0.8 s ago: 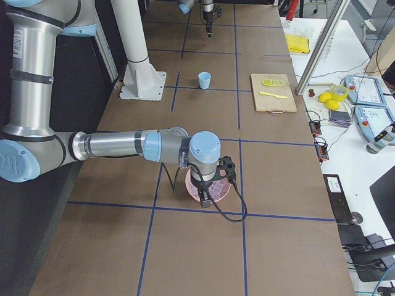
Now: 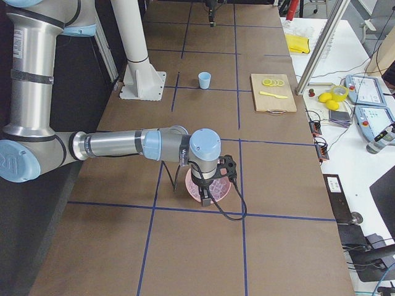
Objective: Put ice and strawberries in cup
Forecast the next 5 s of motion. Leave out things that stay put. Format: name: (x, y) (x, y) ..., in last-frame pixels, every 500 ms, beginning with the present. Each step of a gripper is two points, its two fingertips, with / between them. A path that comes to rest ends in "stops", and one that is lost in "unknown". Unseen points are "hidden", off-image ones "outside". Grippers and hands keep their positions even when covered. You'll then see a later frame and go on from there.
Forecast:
small red strawberry: (212, 25) (210, 39) (209, 54) (206, 68) hidden hidden hidden hidden hidden hidden hidden
right gripper (far arm): (212, 27)/(212, 24) (210, 41)/(210, 38) (209, 55)/(209, 52) (206, 69)/(206, 67) (205, 74)/(205, 71) (207, 67)/(207, 64) (211, 53)/(211, 50) (222, 26)/(222, 23) (228, 9)/(228, 7) outside outside

